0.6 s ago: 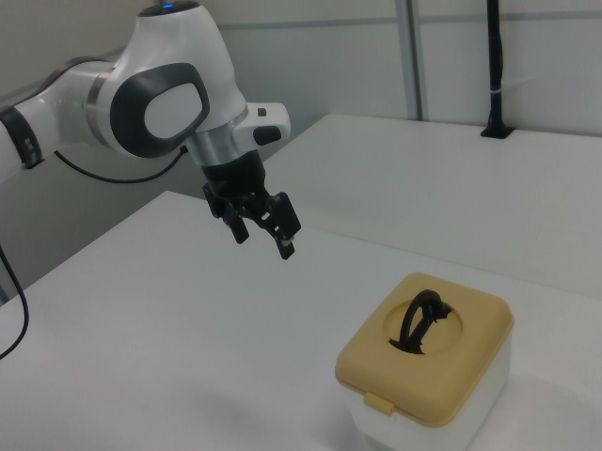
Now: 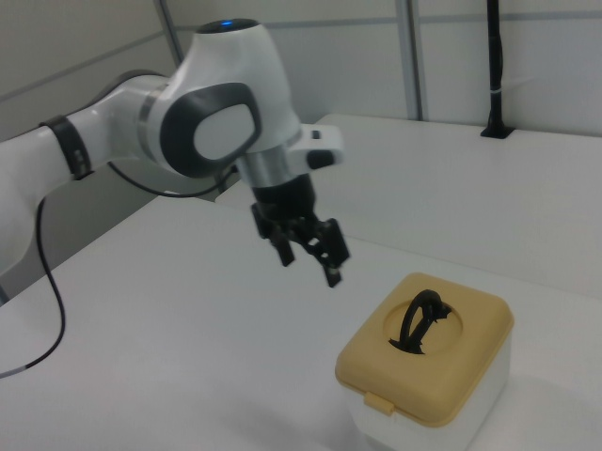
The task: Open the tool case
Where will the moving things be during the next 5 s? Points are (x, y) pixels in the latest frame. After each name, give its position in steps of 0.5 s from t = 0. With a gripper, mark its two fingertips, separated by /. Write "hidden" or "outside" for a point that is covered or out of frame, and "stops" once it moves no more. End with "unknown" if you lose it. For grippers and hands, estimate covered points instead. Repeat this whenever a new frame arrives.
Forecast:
yellow lid with black handle: (424, 348) (424, 348) (424, 348) (424, 348) (424, 343) (423, 339) (375, 330) (327, 322) (278, 313) (279, 326) (279, 338)
gripper: (332, 282)/(290, 264) (423, 304)/(368, 289) (452, 318)/(399, 304) (432, 316)/(408, 310) (420, 315)/(413, 313) (419, 305)/(413, 304) (392, 284)/(386, 282) (310, 263)/(305, 262) (273, 286)/(268, 284) (269, 307)/(265, 306) (273, 319)/(269, 318)

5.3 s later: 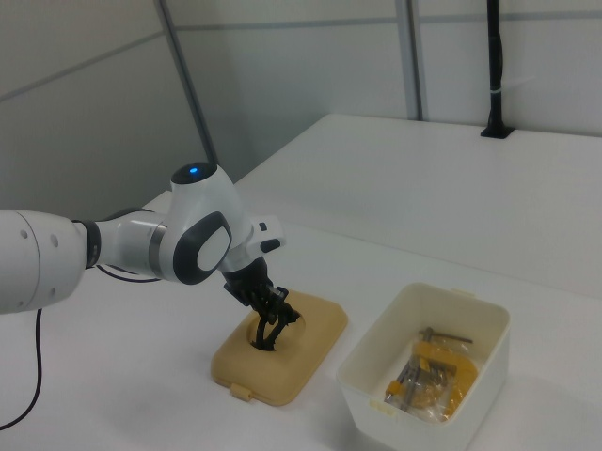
gripper: (274, 321)/(270, 320) (283, 314)/(264, 309) (309, 278)/(272, 265) (313, 280)/(271, 266) (303, 273)/(257, 253) (290, 269)/(247, 248) (284, 266)/(241, 246) (268, 262)/(226, 244) (272, 257)/(230, 237) (282, 253)/(240, 233) unknown

